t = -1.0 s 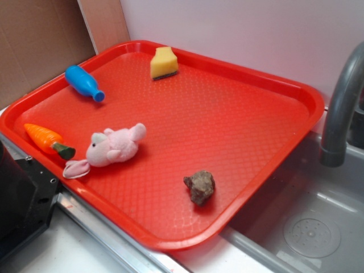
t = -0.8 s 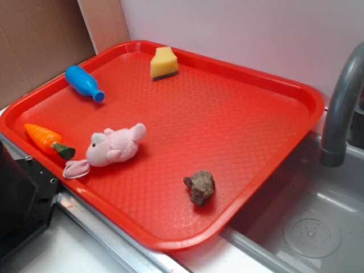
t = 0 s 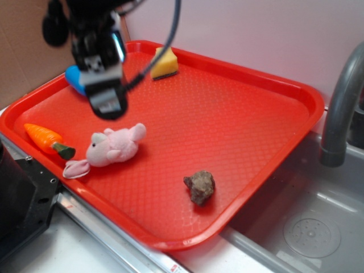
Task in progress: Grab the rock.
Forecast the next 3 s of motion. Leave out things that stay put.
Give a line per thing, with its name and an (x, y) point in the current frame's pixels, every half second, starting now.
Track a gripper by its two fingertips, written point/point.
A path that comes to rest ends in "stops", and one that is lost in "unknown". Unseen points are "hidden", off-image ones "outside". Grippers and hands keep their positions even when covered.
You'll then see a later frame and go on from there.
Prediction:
robot's right gripper: (124, 64)/(128, 99) (138, 80)/(134, 120) (152, 94)/(142, 135) (210, 143)/(173, 183) (230, 176)/(190, 210) (243, 194)/(207, 226) (217, 185)/(197, 206)

